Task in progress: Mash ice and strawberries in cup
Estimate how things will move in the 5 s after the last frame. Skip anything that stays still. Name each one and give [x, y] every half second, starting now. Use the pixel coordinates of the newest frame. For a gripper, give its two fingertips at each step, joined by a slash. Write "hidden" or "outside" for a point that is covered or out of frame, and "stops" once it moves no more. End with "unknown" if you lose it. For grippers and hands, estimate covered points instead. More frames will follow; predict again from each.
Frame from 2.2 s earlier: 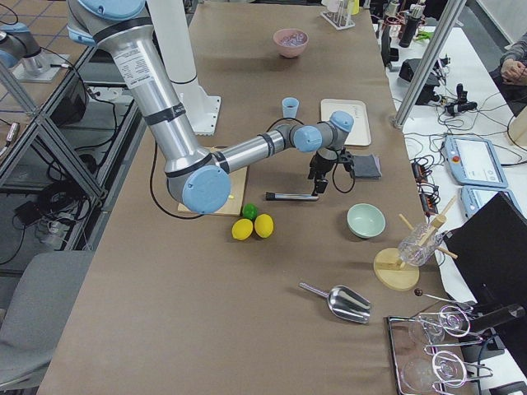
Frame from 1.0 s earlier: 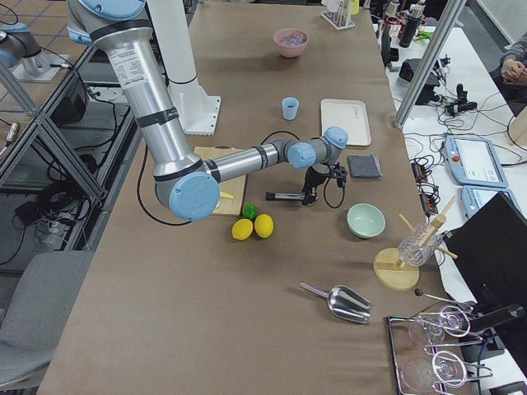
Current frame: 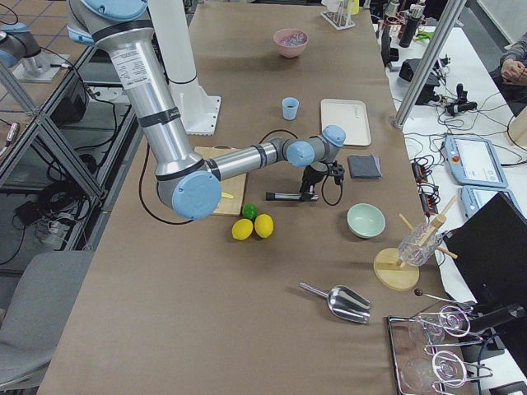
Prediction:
steel muddler with black tip: [291, 197] [296, 188] [300, 180] [306, 156] [302, 119] [298, 90] [296, 82] [295, 81] [296, 87] [297, 90] [298, 79]
robot's right gripper: [301, 194]/[301, 201] [300, 195]/[301, 200] [308, 180]/[309, 185] [313, 149]/[316, 154] [309, 105]/[313, 110] [300, 80]/[305, 84] [297, 71]/[302, 74] [297, 63]/[302, 67] [300, 70]/[304, 74] [299, 82]/[304, 86] [299, 75]/[304, 78]

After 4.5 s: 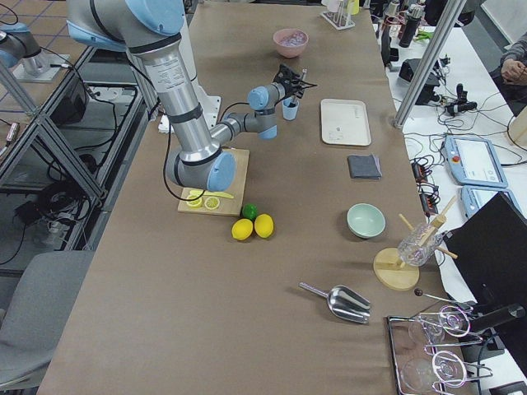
steel muddler with black tip: [297, 91] [298, 80] [298, 72] [298, 71] [298, 71] [298, 74] [296, 88] [294, 103] [291, 125] [287, 155] [284, 180]
robot's left gripper: outside/[262, 2] outside/[261, 2] outside/[262, 2] outside/[262, 2] outside/[262, 2] outside/[263, 1] outside outside stops
robot's right gripper: [299, 82]/[304, 85] [299, 77]/[303, 80] [300, 63]/[305, 66] [300, 82]/[305, 86] [302, 75]/[306, 78] [300, 61]/[304, 65] [298, 70]/[301, 75] [303, 85]/[305, 90] [297, 125]/[298, 131] [288, 160]/[288, 164] [293, 181]/[293, 186]

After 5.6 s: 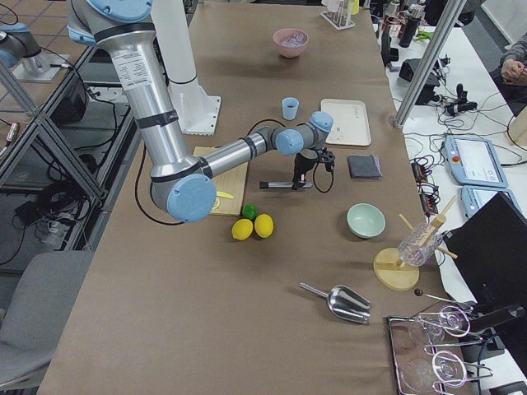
robot's right gripper: [294, 185]/[294, 190] [296, 186]/[296, 191] [296, 184]/[297, 192] [298, 175]/[300, 191] [312, 170]/[314, 187] [320, 187]/[324, 207] [303, 222]/[308, 249] [276, 248]/[276, 277] [274, 247]/[273, 276] [276, 243]/[276, 273] [281, 244]/[282, 273]

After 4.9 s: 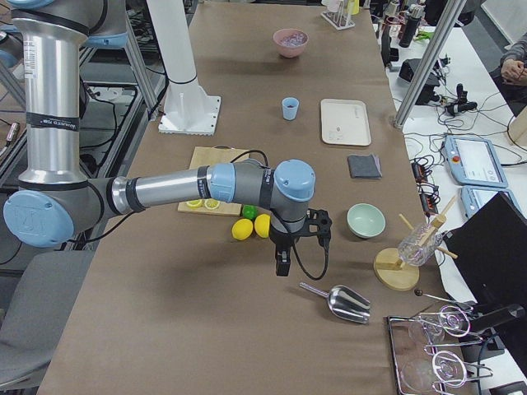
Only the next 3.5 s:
robot's right gripper: [280, 244]/[281, 273] [282, 244]/[284, 273] [285, 237]/[289, 266] [284, 238]/[287, 267] [284, 239]/[286, 267] [285, 237]/[288, 266] [286, 234]/[290, 263] [287, 232]/[291, 260]

